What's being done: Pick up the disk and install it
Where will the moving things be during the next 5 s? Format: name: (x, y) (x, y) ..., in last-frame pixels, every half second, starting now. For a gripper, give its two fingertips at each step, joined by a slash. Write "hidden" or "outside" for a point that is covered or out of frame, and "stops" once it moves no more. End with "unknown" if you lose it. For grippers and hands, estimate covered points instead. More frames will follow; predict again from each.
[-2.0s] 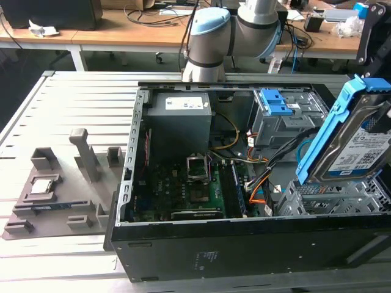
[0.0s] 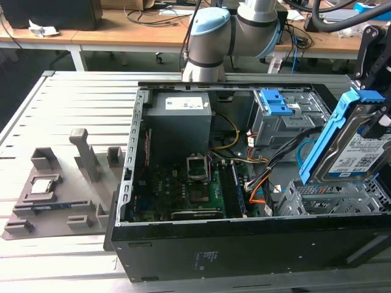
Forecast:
hard drive in blue caddy: (351, 139) (350, 140) (350, 141) (349, 142) (347, 145) (343, 151) (340, 157) (334, 168) (329, 179) (324, 191) (319, 202)
gripper: (356, 117)/(367, 130) (356, 117)/(367, 131) (356, 117)/(367, 131) (355, 117)/(367, 131) (353, 123)/(364, 136) (351, 127)/(362, 141) (347, 134)/(357, 148) (343, 141)/(353, 154) (338, 148)/(348, 161) (336, 153)/(345, 166) (334, 151)/(346, 168)

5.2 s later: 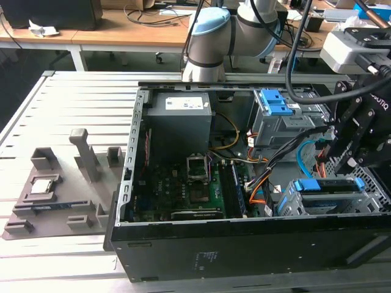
gripper: (335, 151)/(346, 168) (339, 159)/(340, 160) (340, 159)/(340, 160) (340, 159)/(340, 160) (343, 159)/(343, 159) (356, 154)/(357, 154) (358, 154)/(358, 154) (361, 152)/(361, 152) (363, 150)/(363, 150) (359, 144)/(359, 144) (351, 140)/(351, 140)

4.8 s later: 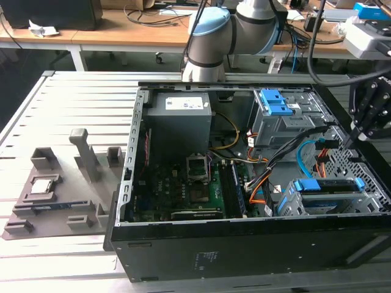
gripper: (356, 141)/(356, 142) (344, 138)/(344, 138) (338, 132)/(338, 132) (337, 131)/(337, 131) (334, 128)/(339, 134) (334, 128)/(341, 138) (331, 133)/(339, 142) (331, 135)/(339, 144) (332, 136)/(340, 146) (335, 140)/(337, 143) (337, 142)/(339, 144)

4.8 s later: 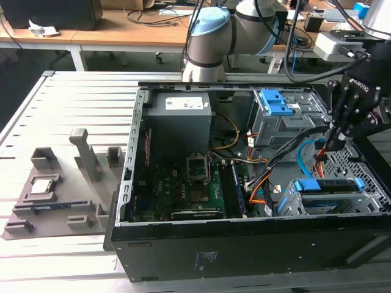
red and orange power cable: (323, 156) (327, 164) (330, 168) (331, 172) stops
gripper: (335, 140)/(338, 143) (343, 152)/(345, 155) (348, 165)/(351, 168) (349, 170)/(351, 173) (348, 169)/(350, 172) (348, 169)/(350, 172) (347, 169)/(350, 172) (347, 170)/(350, 173) stops

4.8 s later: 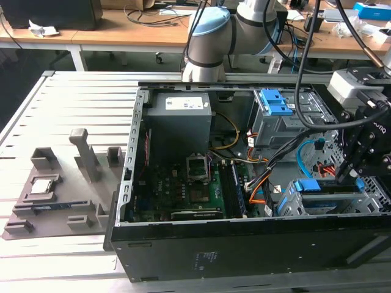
gripper: (347, 172)/(349, 176) (347, 173)/(349, 176) (346, 171)/(351, 177) (350, 164)/(355, 170) (357, 158)/(357, 158) (357, 157)/(358, 157) (357, 157)/(358, 157) (357, 157)/(358, 157) (354, 153)/(361, 161) (353, 152)/(361, 161) (350, 151)/(357, 160)

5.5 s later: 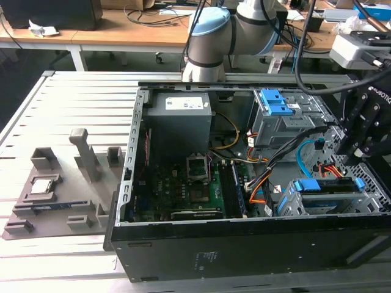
gripper: (345, 149)/(352, 158) (342, 147)/(349, 156) (338, 146)/(345, 155) (331, 140)/(338, 148) (323, 129)/(329, 136) (323, 133)/(329, 141) (322, 136)/(329, 144) (319, 139)/(326, 147) (318, 139)/(325, 147) (321, 142)/(323, 144) (323, 146)/(325, 149)

